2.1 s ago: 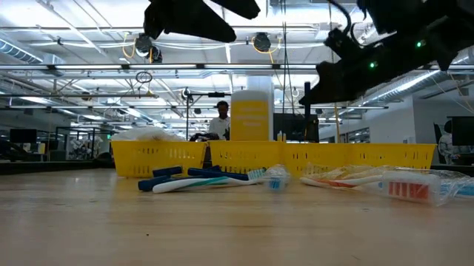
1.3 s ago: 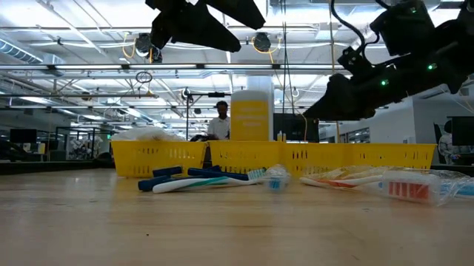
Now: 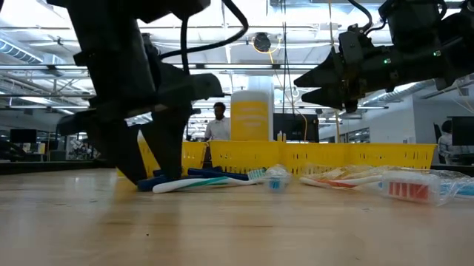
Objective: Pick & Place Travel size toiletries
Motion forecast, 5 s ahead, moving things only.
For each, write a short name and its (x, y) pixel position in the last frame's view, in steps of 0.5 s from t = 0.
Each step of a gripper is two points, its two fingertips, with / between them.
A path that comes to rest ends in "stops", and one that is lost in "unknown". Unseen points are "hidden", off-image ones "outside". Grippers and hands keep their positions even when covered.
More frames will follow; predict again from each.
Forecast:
dark blue disposable razor: (160, 179) (157, 180) (159, 178) (153, 177) (141, 179) (141, 178) (142, 180) (147, 140) (209, 66) (273, 2) (289, 6)
robot's left gripper: (145, 190)/(175, 187) (125, 190)/(153, 190) (128, 168)/(156, 166) (134, 184)/(163, 184) (94, 200)/(118, 207) (106, 195)/(132, 200) (111, 200)/(121, 201) (108, 178)/(109, 178) (229, 20)/(230, 19) outside (298, 1)/(298, 1)
robot's right gripper: (293, 86)/(299, 99) (293, 87)/(299, 101) (293, 88)/(299, 101) (293, 88)/(299, 102) (293, 89)/(299, 102) (293, 88)/(299, 102) (293, 88)/(299, 102) (293, 89)/(299, 102) (295, 55)/(293, 76) outside/(292, 5) outside

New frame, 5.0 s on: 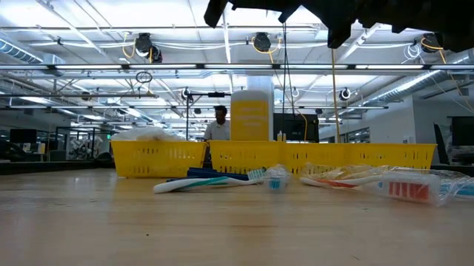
dark blue disposable razor: (289, 6) (302, 7) (305, 47) (308, 86) (310, 111) (310, 113) (310, 115) hidden hidden hidden hidden
robot's left gripper: (298, 1)/(298, 1) (308, 6)/(310, 3) outside outside (208, 4)/outside (209, 5)/outside (202, 29)/(225, 6) (202, 31)/(226, 8) (202, 31)/(226, 8) (201, 30)/(224, 7) outside
robot's right gripper: outside outside (288, 48)/(287, 50) (297, 95)/(298, 95) (306, 109)/(307, 109) (303, 108)/(306, 108) (300, 106)/(309, 111) (295, 100)/(305, 108) (299, 105)/(310, 108) (292, 75)/(292, 88) (298, 51)/(290, 72)

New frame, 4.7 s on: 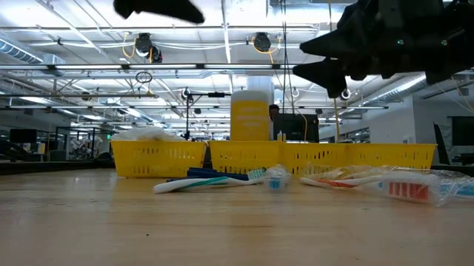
robot's left gripper: (207, 19)/outside outside stops
robot's right gripper: (297, 52)/(290, 72) (298, 51)/(290, 72) (298, 51)/(290, 72) (298, 51)/(290, 72) (298, 51)/(290, 72) (298, 51)/(290, 72) (298, 51)/(290, 72) (298, 51)/(290, 72) (298, 52)/(290, 73) (357, 20)/(321, 57) outside/(345, 28)

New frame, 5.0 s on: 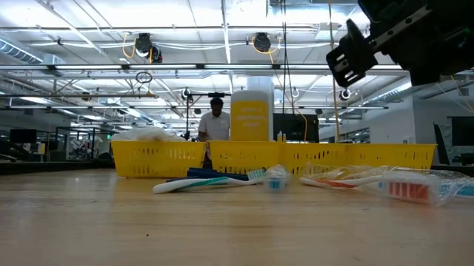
robot's left gripper: outside outside outside outside outside outside outside outside (226, 29)/outside (186, 127)/(207, 121) (162, 163)/(191, 163)
robot's right gripper: outside/(345, 28) outside/(354, 9) outside/(354, 9) outside/(354, 9) outside/(353, 9) outside/(353, 9) outside stops

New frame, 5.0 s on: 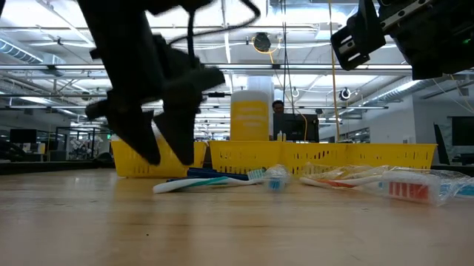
dark blue disposable razor: (195, 177) (192, 177) (184, 177) (166, 177) (180, 107) (247, 69) hidden hidden hidden hidden hidden
robot's left gripper: (162, 163)/(191, 163) (163, 186)/(193, 188) (157, 199)/(172, 201) (161, 190)/(162, 190) (172, 114)/(173, 113) (248, 73)/(248, 73) (289, 83)/(290, 81) (292, 102)/(300, 94) (304, 103)/(319, 74) (235, 140)/(253, 138) (210, 165)/(223, 169)

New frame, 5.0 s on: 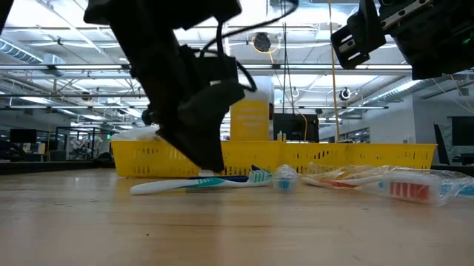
dark blue disposable razor: (227, 177) (226, 177) (232, 166) (268, 106) (296, 58) hidden hidden hidden hidden hidden hidden
wrapped orange toothbrush: (373, 185) (373, 185) (373, 185) (373, 185) (373, 185) (373, 185) (373, 185) (373, 185) (373, 185) (373, 185) (352, 189)
wrapped light blue toothbrush: (433, 187) (433, 187) (433, 187) (433, 187) (433, 187) (433, 187) (433, 187) (433, 187) (432, 187) (431, 187) (424, 181)
robot's left gripper: (210, 165)/(223, 169) (203, 193)/(211, 196) (194, 179)/(194, 180) (243, 72)/(244, 71) (290, 67)/(291, 66) (296, 103)/(300, 100) (296, 111)/(302, 105) outside outside outside outside
robot's right gripper: outside outside outside outside outside outside outside (365, 15)/(326, 54) (446, 112)/(406, 125) outside/(452, 209) outside

